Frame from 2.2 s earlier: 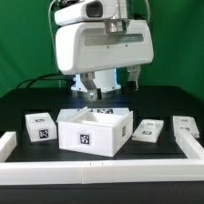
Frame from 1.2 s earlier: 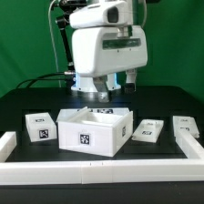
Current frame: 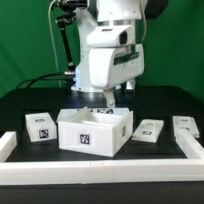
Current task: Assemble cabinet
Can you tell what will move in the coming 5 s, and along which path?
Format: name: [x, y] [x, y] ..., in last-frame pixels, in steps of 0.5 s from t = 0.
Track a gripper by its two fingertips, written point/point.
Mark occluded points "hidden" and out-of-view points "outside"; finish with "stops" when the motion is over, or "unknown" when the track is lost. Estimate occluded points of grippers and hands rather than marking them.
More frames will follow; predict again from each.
white cabinet body: [96, 131] [96, 131] [96, 131] [96, 131] [96, 131] [96, 130] [96, 130] [95, 134] [96, 139] [101, 143] [113, 145]
gripper: [114, 106]/[128, 98] [112, 109]/[126, 99] [113, 115]/[125, 106] [112, 125]/[125, 115] [114, 126]/[123, 118] [118, 122]/[119, 121] [118, 122]/[119, 122] [114, 126]/[114, 125] [114, 128]/[114, 127] [115, 133]/[115, 132] [119, 135]/[119, 134]

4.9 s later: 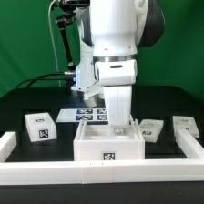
white cabinet body: [109, 145] [128, 146] [155, 146] [159, 146] stops
gripper: [119, 135]/[119, 134] [134, 135]/[133, 134] [157, 135]/[156, 134] [161, 134]/[161, 133] [161, 134]/[157, 124] [153, 113]/[154, 103] [153, 113]/[155, 103] [173, 115]/[172, 105] [187, 126]/[185, 115] [186, 127]/[185, 118] [185, 123]/[184, 122]

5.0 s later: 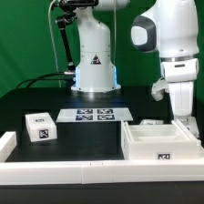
white cabinet door: [186, 127] [184, 127] [169, 110] [165, 112] [161, 113] [159, 114] [159, 114] [159, 114] [159, 114] [160, 115] [159, 113]
gripper: [185, 123]/[184, 122] [182, 123]/[182, 122] [171, 107]/[170, 107] [161, 106]/[161, 106] [160, 109]/[160, 108] [159, 111]/[159, 110] [157, 110]/[157, 109] [158, 110]/[158, 109] [158, 110]/[158, 109] [157, 112]/[156, 111] [157, 110]/[157, 109]

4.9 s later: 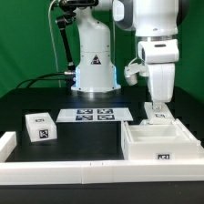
white cabinet door: [159, 113] [158, 111] [159, 110] [160, 111] [160, 113] [160, 113] [162, 114] [163, 117] [164, 121] [166, 126] [168, 131]
gripper: [158, 110]/[157, 109] [156, 109]/[156, 108] [156, 106]/[156, 105] [159, 106]/[159, 105] [158, 108]/[157, 107] [158, 108]/[157, 107] [160, 109]/[160, 108] [161, 117]/[161, 115] [161, 117]/[161, 116] [164, 122]/[163, 121] [167, 129]/[166, 127]

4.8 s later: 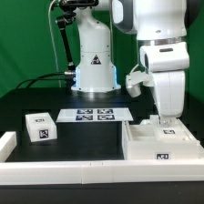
white cabinet door: [168, 129] [169, 133] stops
gripper: [165, 125]/[165, 124] [167, 130]/[166, 128] [166, 132]/[163, 124] [154, 116]/[155, 106] [147, 111]/[152, 103] [147, 113]/[152, 104] [149, 119]/[154, 109] [150, 122]/[155, 112] [150, 122]/[155, 113] [150, 121]/[155, 112] [148, 121]/[153, 111]

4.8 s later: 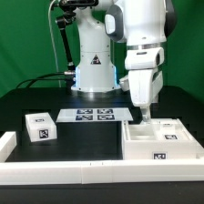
white cabinet body: [158, 145] [158, 145] [158, 145] [158, 145] [157, 145] [155, 145] [152, 146] stops
white cabinet door: [169, 133] [169, 133] [169, 133] [169, 133] [169, 132] [166, 132] [163, 133] stops
white cabinet door: [148, 131] [148, 131] [148, 131] [148, 130] [148, 128] [147, 119] [142, 108] [136, 110] [130, 112] [129, 113] [129, 114]
gripper: [149, 121]/[154, 111] [147, 126]/[153, 115] [149, 129]/[154, 119] [151, 125]/[152, 124] [151, 125]/[152, 124] [151, 114]/[151, 113] [143, 104]/[144, 103] [138, 106]/[138, 105] [131, 108]/[131, 107] [129, 109]/[129, 108] [130, 109]/[129, 108]

